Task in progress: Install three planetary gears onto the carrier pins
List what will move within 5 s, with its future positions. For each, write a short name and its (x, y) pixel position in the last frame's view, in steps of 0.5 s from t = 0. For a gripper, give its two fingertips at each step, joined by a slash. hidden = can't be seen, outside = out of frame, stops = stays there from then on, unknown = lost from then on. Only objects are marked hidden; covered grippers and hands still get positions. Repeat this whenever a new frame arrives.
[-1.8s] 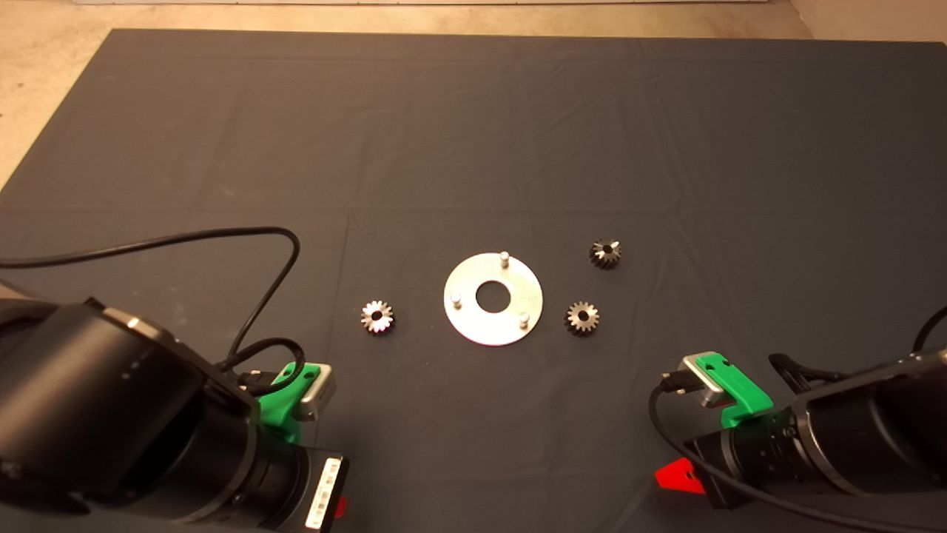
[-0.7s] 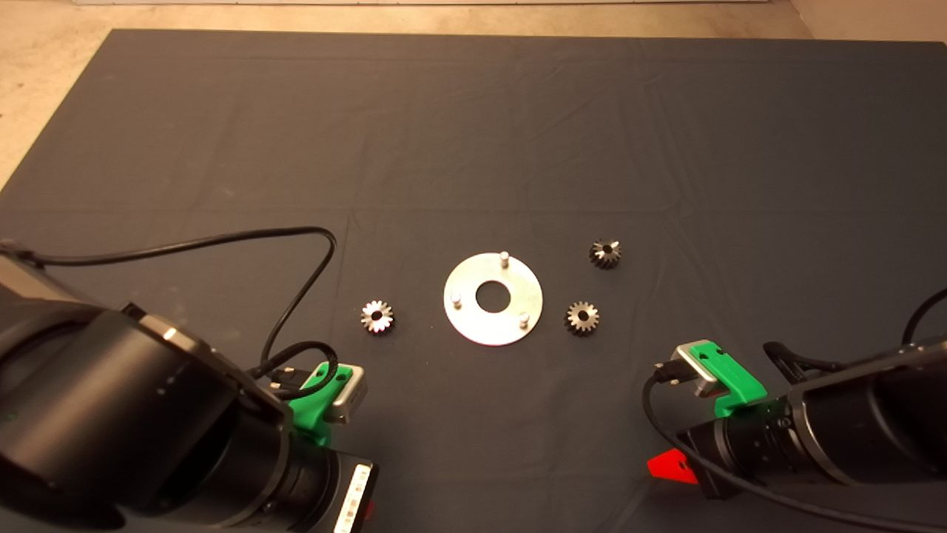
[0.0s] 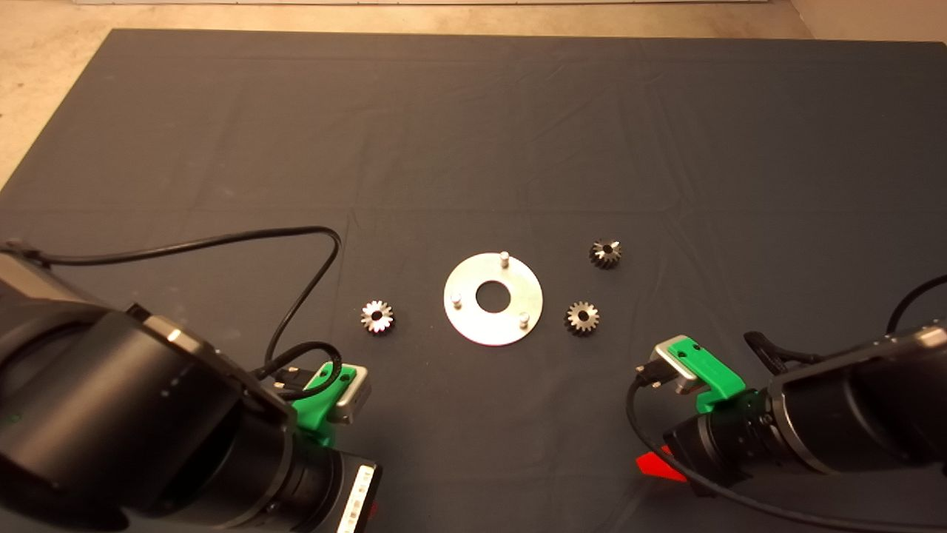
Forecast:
robot's left gripper: (324, 503)/(363, 511) (333, 506)/(373, 516) (354, 515)/(393, 528) stops
robot's right gripper: (645, 466)/(686, 445) (638, 439)/(674, 415) (623, 400)/(658, 376) (606, 374)/(640, 352) (590, 358)/(624, 336) (580, 346)/(612, 324) (581, 334)/(613, 313) (576, 330)/(608, 310) (566, 333)/(597, 312) (571, 330)/(597, 314) (573, 329)/(593, 316)

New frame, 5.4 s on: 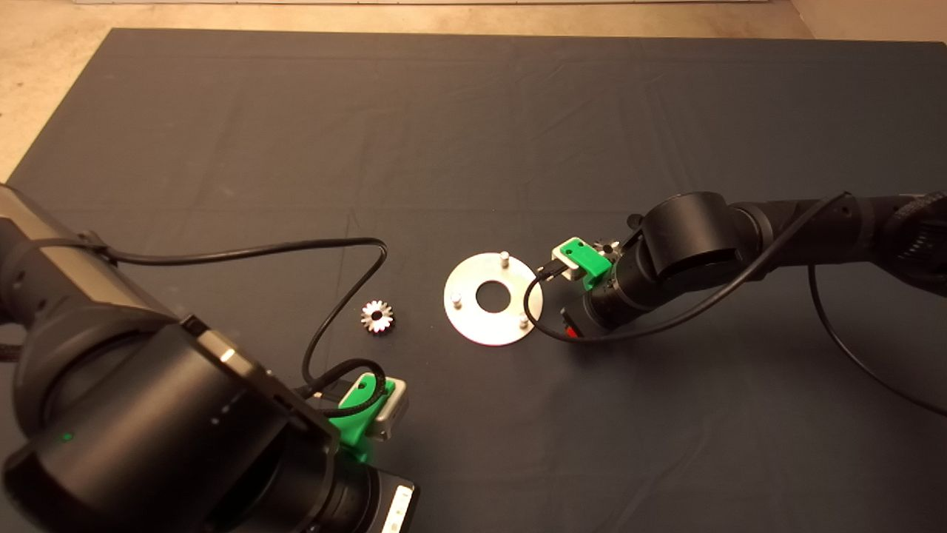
small steel gear: hidden hidden (584, 323) (554, 285) (526, 299) (543, 307) (531, 318) hidden hidden hidden hidden
robot's right gripper: (573, 329)/(592, 317) (576, 330)/(593, 319) (580, 338)/(596, 326) (555, 294)/(571, 281) (526, 311)/(541, 295) (547, 317)/(561, 301) (525, 326)/(538, 309) (516, 331)/(529, 315) stops

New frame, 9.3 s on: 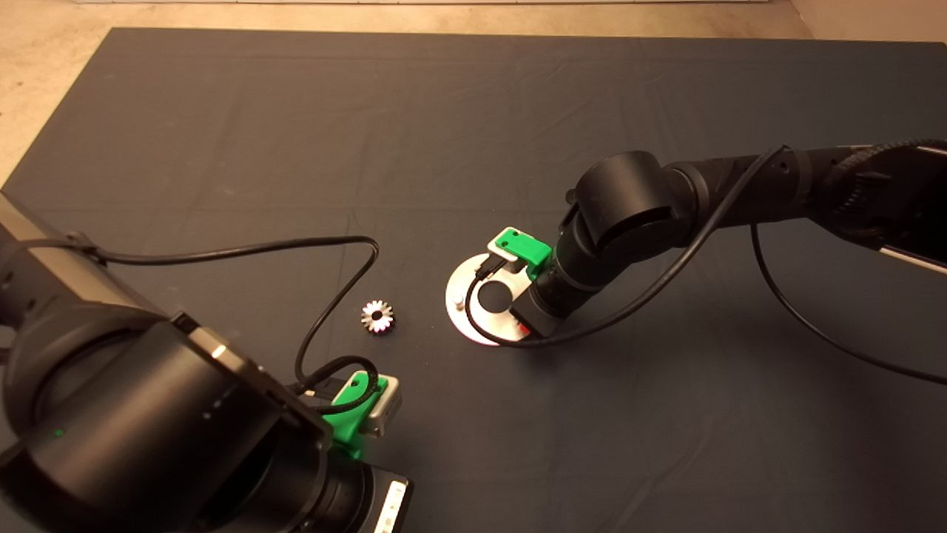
robot's right gripper: (528, 325)/(543, 310) (528, 326)/(544, 310) (527, 329)/(547, 308) (527, 330)/(547, 308) (526, 330)/(547, 308) (526, 335)/(547, 313) (526, 336)/(546, 313) (522, 337)/(541, 314) (539, 284)/(561, 264) (591, 265)/(614, 249) (600, 266)/(624, 251)

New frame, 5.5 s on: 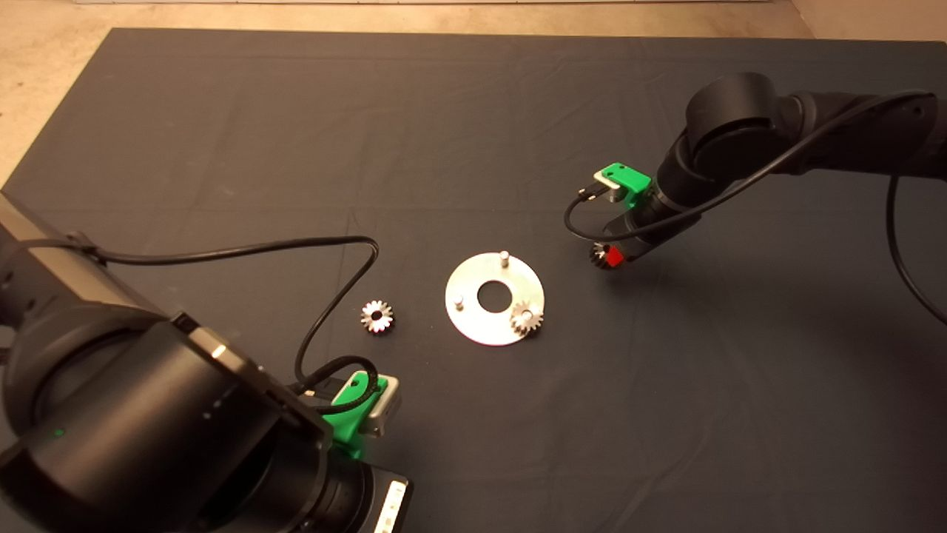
robot's right gripper: (614, 263)/(638, 249) (618, 265)/(645, 251) (610, 287)/(636, 274) (613, 280)/(639, 267) (608, 279)/(633, 266) (604, 275)/(629, 262) (603, 268)/(628, 256) (603, 266)/(627, 254) (597, 262)/(621, 250) stops

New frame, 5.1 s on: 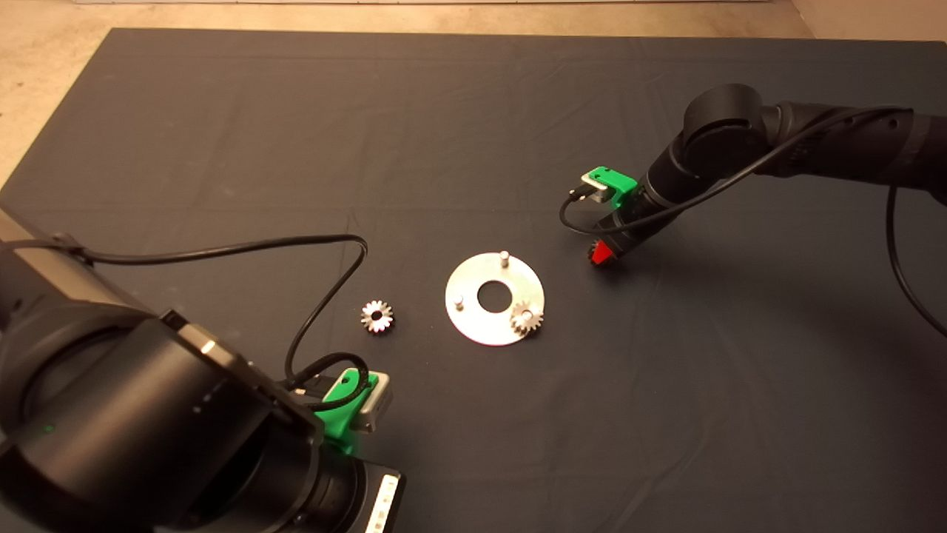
small steel gear: (602, 253) (602, 253) (598, 256) (591, 259) (587, 255) (560, 262) (540, 262) (521, 262) (506, 260) stops
robot's right gripper: (598, 259)/(615, 247) (599, 258)/(615, 248) (600, 259)/(614, 250) (591, 274)/(603, 263) (593, 249)/(604, 237) (557, 270)/(566, 255) (535, 278)/(544, 263) (508, 274)/(518, 259) (506, 264)/(516, 250) (505, 257)/(514, 243) (507, 266)/(515, 252)

